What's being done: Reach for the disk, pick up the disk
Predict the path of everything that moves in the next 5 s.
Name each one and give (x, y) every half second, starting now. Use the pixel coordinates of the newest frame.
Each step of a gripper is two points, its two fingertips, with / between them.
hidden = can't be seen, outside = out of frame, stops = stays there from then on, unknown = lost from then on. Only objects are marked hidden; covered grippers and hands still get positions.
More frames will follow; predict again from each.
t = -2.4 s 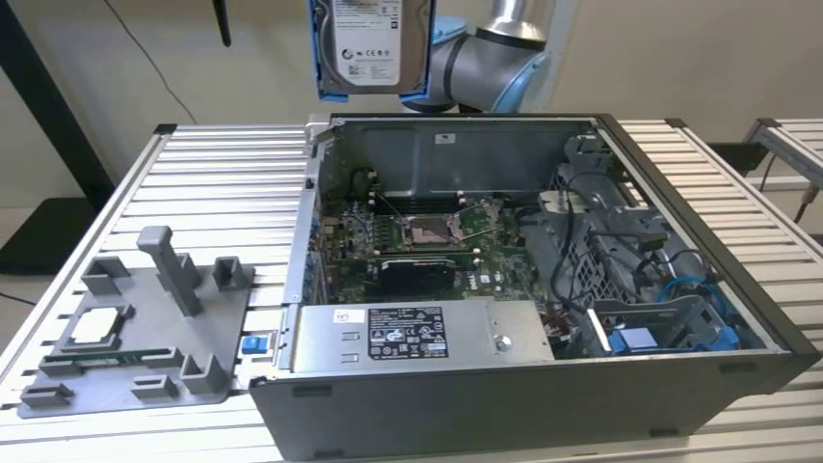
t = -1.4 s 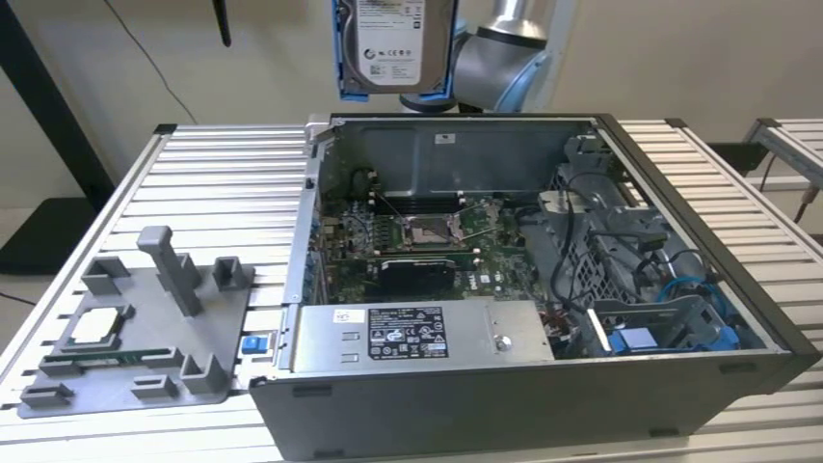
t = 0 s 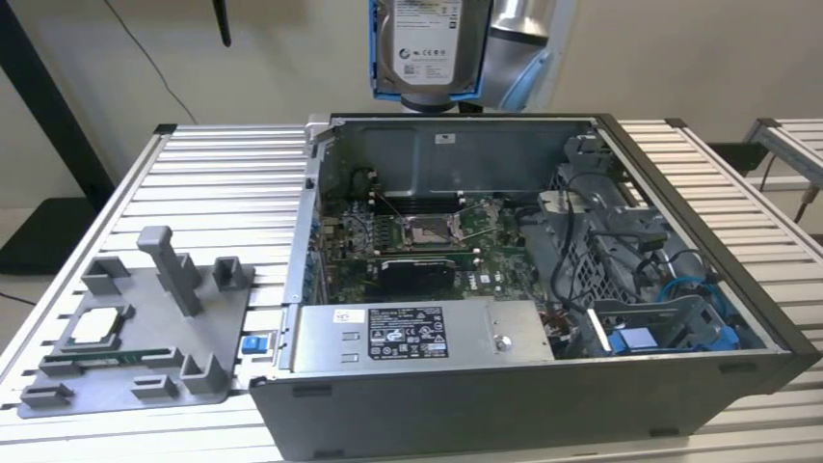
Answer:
hard disk in blue caddy: (431, 28) (444, 28) (456, 28) (467, 28) (478, 28) (488, 28) (498, 28) (508, 28) (518, 28) (527, 28) (531, 28)

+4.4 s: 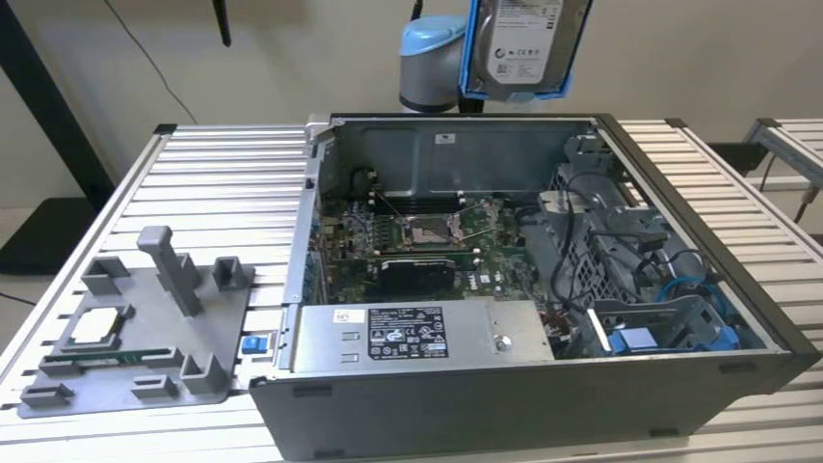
hard disk in blue caddy: (526, 28) (531, 28) (534, 28) (536, 28) (537, 28) (539, 28) (546, 28) (554, 28) (562, 28) (566, 29) (570, 31)

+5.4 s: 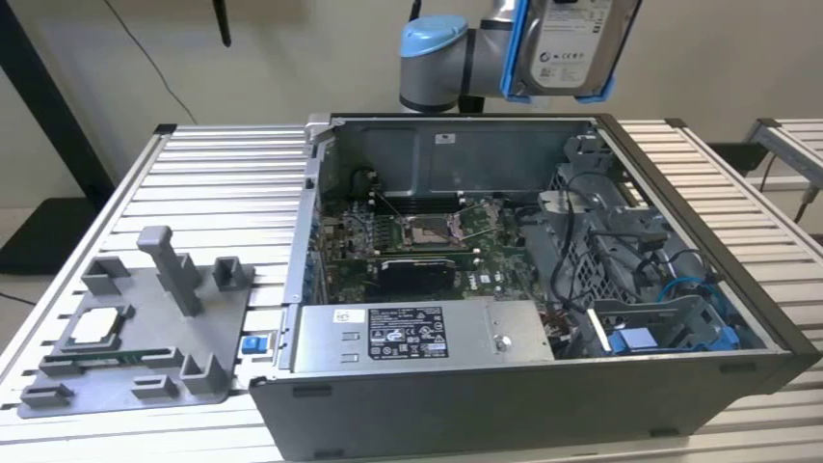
hard disk in blue caddy: (572, 32) (576, 35) (580, 37) (583, 40) (586, 43) (591, 46) (595, 49) (601, 54) (607, 58) (612, 62) (620, 68)
black two-finger gripper: (566, 3)/(562, 0) (569, 5)/(564, 1) (572, 8)/(567, 2) (575, 10)/(570, 3) (578, 13)/(573, 4) (582, 16)/(577, 7) (586, 19)/(580, 10) (592, 25)/(586, 15) (598, 29)/(591, 19) (603, 35)/(596, 25) (611, 42)/(603, 31)

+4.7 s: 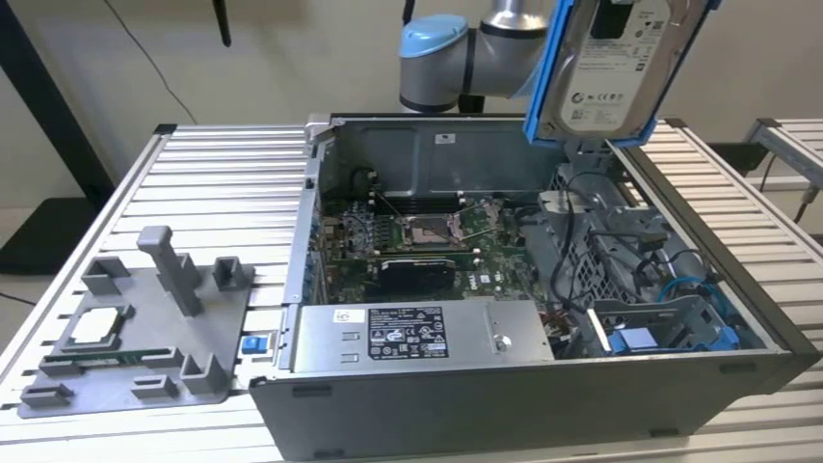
hard disk in blue caddy: (615, 64) (624, 71) (632, 75) (642, 81) (652, 87) (660, 93) (667, 98) (675, 103) (681, 109) (685, 114) (689, 120)
black two-finger gripper: (606, 37)/(598, 27) (615, 45)/(607, 33) (623, 51)/(614, 39) (632, 58)/(624, 46) (643, 67)/(634, 54) (650, 74)/(641, 61) (657, 82)/(648, 69) (665, 90)/(654, 76) (671, 98)/(661, 84) (675, 105)/(665, 91) (678, 111)/(668, 97)

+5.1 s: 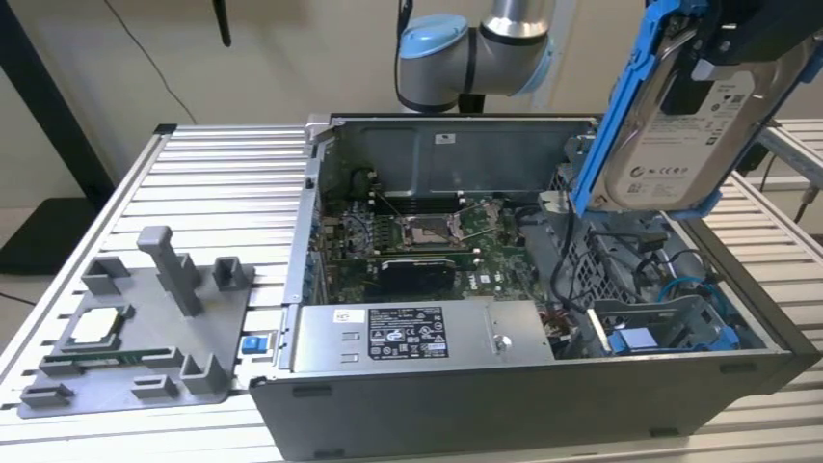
hard disk in blue caddy: (689, 121) (695, 130) (700, 140) (706, 149) (720, 159) (728, 166) (733, 170) (734, 173) (736, 177) (737, 180) (736, 186)
black two-finger gripper: (679, 112)/(669, 98) (685, 123)/(675, 108) (692, 133)/(681, 118) (698, 144)/(687, 129) (713, 155)/(700, 140) (722, 162)/(709, 146) (728, 167)/(715, 150) (729, 171)/(716, 154) (730, 174)/(717, 157) (730, 177)/(718, 161) (730, 185)/(717, 168)

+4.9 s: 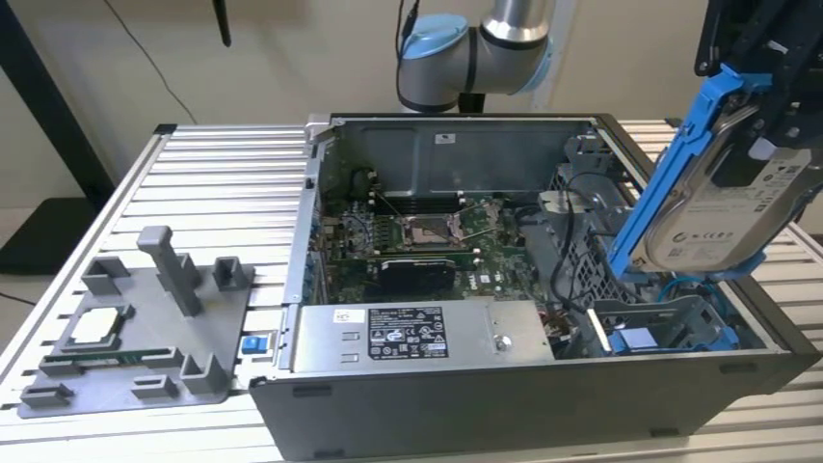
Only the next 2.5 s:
hard disk in blue caddy: (737, 185) (735, 189) (733, 193) (730, 197) (732, 204) (737, 211)
black two-finger gripper: (730, 184)/(718, 167) (729, 189)/(717, 172) (727, 194)/(714, 177) (724, 199)/(711, 183) (726, 206)/(714, 190) (730, 213)/(718, 197)

